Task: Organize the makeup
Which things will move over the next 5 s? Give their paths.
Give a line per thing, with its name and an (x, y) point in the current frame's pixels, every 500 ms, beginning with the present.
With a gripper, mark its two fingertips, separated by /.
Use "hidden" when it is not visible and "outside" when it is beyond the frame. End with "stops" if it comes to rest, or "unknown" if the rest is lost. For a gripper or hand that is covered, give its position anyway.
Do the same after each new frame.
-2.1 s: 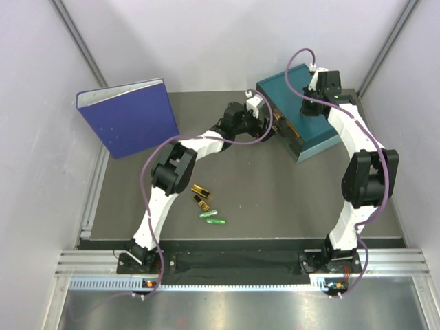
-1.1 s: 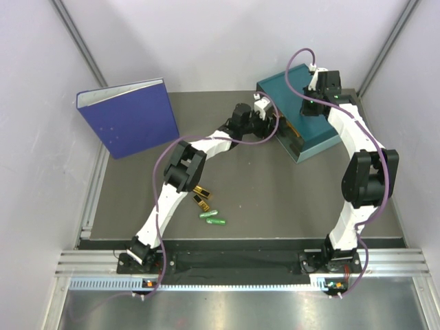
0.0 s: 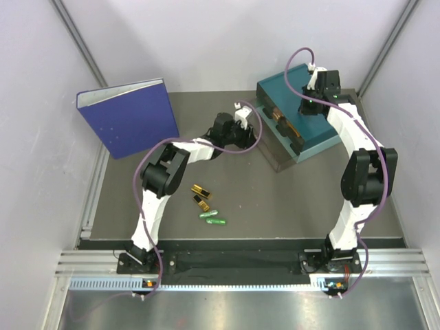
black and gold lipstick: (201, 191) (201, 191) (201, 191) (201, 191) (201, 191) (201, 191) (209, 169) hidden (273, 140) (281, 149) (286, 150)
robot's left gripper: (250, 137)/(256, 140) (239, 138)/(252, 147) (220, 128)/(236, 143) (199, 162)/(210, 181) (199, 177)/(204, 197) (204, 182)/(206, 197) (215, 172)/(215, 175) (245, 119)/(246, 124) (280, 132)/(281, 136) (283, 136)/(284, 147) (255, 134)/(258, 154)

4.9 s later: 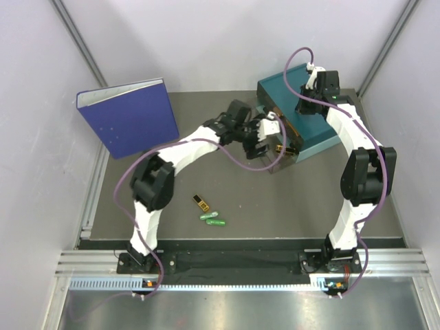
black and gold lipstick: (201, 203) (201, 203) (201, 203) (203, 199) (206, 192) hidden hidden hidden (274, 158) stops
robot's left gripper: (262, 135)/(265, 155) (219, 158)/(220, 179) (202, 184)/(198, 205) (202, 198)/(197, 214) (207, 197)/(206, 200) (234, 157)/(233, 162) (260, 130)/(260, 135) (280, 131)/(280, 147) (269, 135)/(269, 157) (239, 150)/(240, 175) (222, 179)/(222, 200)

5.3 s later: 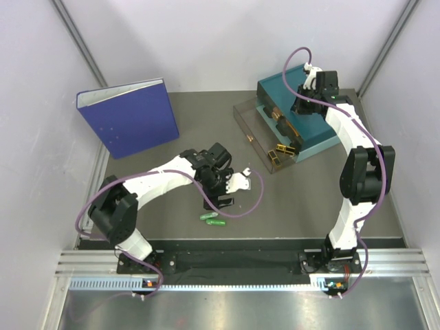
pale green tube: (209, 215) (209, 215) (209, 215) (208, 211) (223, 186) (251, 153) (272, 141) (279, 156) stops
bright green tube: (216, 222) (214, 230) (212, 242) (211, 246) stops
robot's left gripper: (218, 191)/(218, 211) (216, 202)/(216, 218) (215, 205)/(215, 219) (216, 207)/(216, 209) (222, 196)/(222, 198) (260, 135)/(261, 138) (278, 127)/(280, 132) (267, 124)/(275, 140) (229, 155)/(235, 174) (223, 194)/(224, 208) (216, 225)/(219, 234)

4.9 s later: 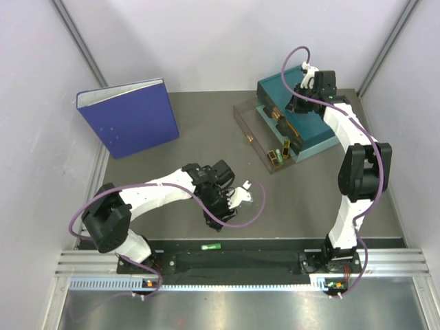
teal drawer organizer: (300, 113) (300, 113) (300, 113) (300, 113) (296, 115) (281, 126) (268, 137) (268, 137) (270, 136) (292, 129) (314, 122)
clear plastic drawer: (265, 137) (265, 137) (265, 137) (265, 137) (260, 139) (240, 145) (223, 150) (223, 150) (224, 150) (247, 147) (269, 143)
black and gold lipstick: (286, 148) (286, 148) (286, 148) (286, 148) (282, 151) (258, 162) (234, 171) (234, 171) (236, 171) (263, 165) (287, 160)
black and gold lipstick: (273, 158) (273, 158) (273, 158) (273, 158) (268, 161) (242, 171) (214, 179) (214, 179) (216, 179) (244, 174) (271, 169)
pale green tube: (279, 156) (279, 156) (279, 156) (279, 156) (275, 159) (249, 169) (220, 179) (220, 179) (222, 179) (251, 173) (279, 168)
robot's left gripper: (218, 222)/(220, 231) (215, 228)/(219, 238) (218, 234)/(225, 243) (197, 244)/(206, 253) (194, 233)/(209, 249) (179, 172)/(201, 178) (185, 160)/(205, 166) (178, 154)/(198, 157) (174, 150)/(194, 153) (176, 148)/(196, 150) (177, 147)/(197, 149)
robot's right gripper: (286, 109)/(287, 109) (282, 108)/(282, 108) (282, 108)/(282, 108) (282, 108)/(282, 108) (282, 108)/(284, 108) (253, 150)/(256, 149) (246, 149)/(250, 147) (221, 146)/(221, 146) (231, 149)/(231, 149) (258, 139)/(258, 139) (282, 136)/(282, 136)

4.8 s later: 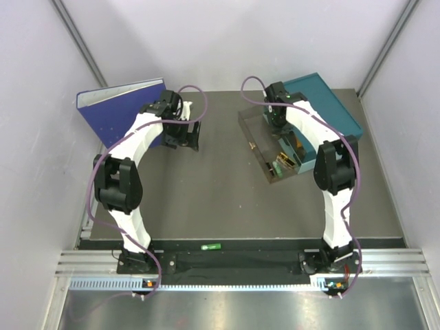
bright green tube: (211, 246) (211, 246) (211, 246) (211, 246) (211, 246) hidden hidden (213, 246) (213, 246) (220, 217) (249, 148)
robot's left gripper: (177, 148)/(197, 150) (179, 145)/(200, 147) (182, 151)/(200, 149) (183, 153)/(199, 149) (189, 155)/(201, 147) (190, 160)/(202, 151) (190, 160)/(202, 151) (190, 161)/(202, 151) (190, 161)/(202, 151) (190, 153)/(202, 144) (191, 142)/(203, 134)
robot's right gripper: (280, 137)/(280, 137) (281, 127)/(281, 127) (246, 131)/(248, 130) (222, 203)/(226, 195) (208, 243)/(210, 234) (206, 248)/(208, 241) (203, 248)/(205, 240) (204, 245)/(206, 238) (207, 240)/(207, 240) (219, 228)/(220, 227) (242, 119)/(243, 119)

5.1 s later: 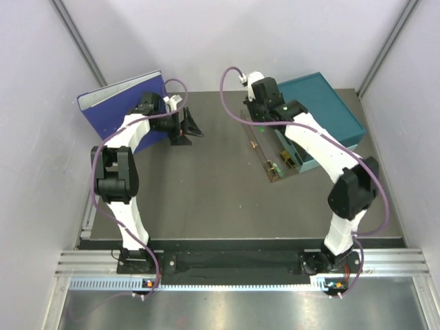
clear plastic drawer: (270, 142) (270, 142) (270, 142) (270, 142) (270, 142) (276, 139) (291, 134) (297, 132) stops
black and gold lipstick: (272, 168) (272, 168) (272, 168) (272, 168) (272, 168) (277, 166) (288, 161) hidden hidden hidden hidden
pale green tube: (278, 170) (278, 170) (278, 170) (278, 170) (278, 170) (284, 167) (295, 162) hidden hidden hidden hidden
bright green tube: (260, 124) (268, 136) (270, 139) (270, 139) (270, 144) (277, 150) (289, 153) hidden hidden hidden hidden
robot's left gripper: (193, 143)/(204, 135) (223, 146)/(236, 146) (232, 143)/(244, 140) (246, 137)/(247, 136) (248, 138)/(248, 138) (256, 136)/(256, 136) (274, 132)/(274, 132) (284, 133)/(284, 133) (243, 115)/(255, 108) (220, 136)/(238, 135) (203, 158)/(223, 160)
robot's right gripper: (256, 115)/(256, 115) (266, 129)/(267, 128) (260, 124)/(277, 119) (322, 92)/(322, 92) (320, 109)/(320, 109) (318, 108)/(318, 108) (316, 107)/(316, 107) (313, 105)/(313, 105) (312, 105)/(312, 105) (279, 105)/(280, 105) (257, 149)/(265, 147)

